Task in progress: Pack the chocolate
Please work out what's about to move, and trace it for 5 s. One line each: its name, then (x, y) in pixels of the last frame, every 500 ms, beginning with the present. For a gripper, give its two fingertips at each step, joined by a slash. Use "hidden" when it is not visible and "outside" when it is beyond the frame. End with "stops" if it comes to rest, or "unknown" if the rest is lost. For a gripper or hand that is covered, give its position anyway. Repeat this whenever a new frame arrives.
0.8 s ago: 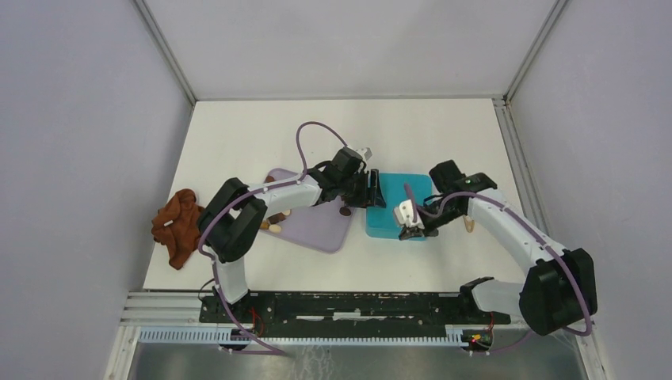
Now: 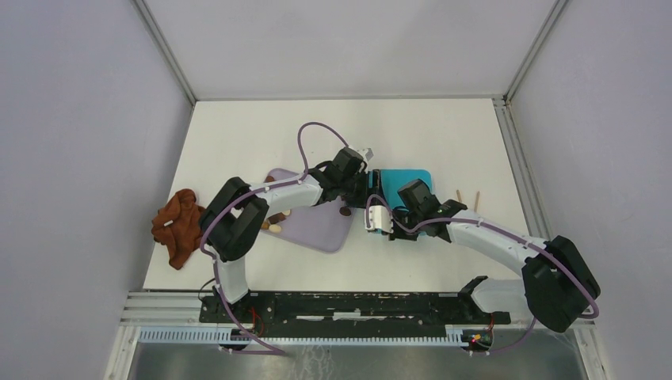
teal square box with lid: (400, 202) (400, 200) (401, 198) (401, 196) (403, 196) (406, 195) (408, 194) stops
robot's right gripper: (392, 232)/(392, 232) (393, 228)/(393, 224) (399, 222)/(399, 218) (423, 215)/(424, 211) (422, 208)/(423, 204) (408, 238)/(407, 235) (410, 222)/(410, 220) (417, 172)/(418, 170) (426, 167)/(427, 166) (415, 165)/(416, 164) (388, 172)/(389, 171)

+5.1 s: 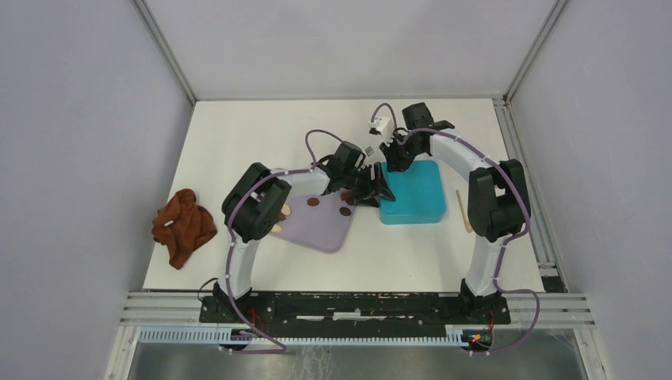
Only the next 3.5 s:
robot's left gripper: (379, 206)/(394, 201) (378, 184)/(394, 181) (366, 193)/(369, 193) (388, 214)/(392, 214) (365, 194)/(378, 194) (309, 122)/(337, 120) (274, 112)/(303, 110) (263, 125)/(291, 124)
robot's right gripper: (389, 170)/(390, 169) (421, 154)/(423, 152) (455, 172)/(456, 171) (438, 173)/(438, 172) (447, 136)/(454, 130) (484, 79)/(519, 60) (486, 80)/(524, 72) (484, 78)/(522, 71)

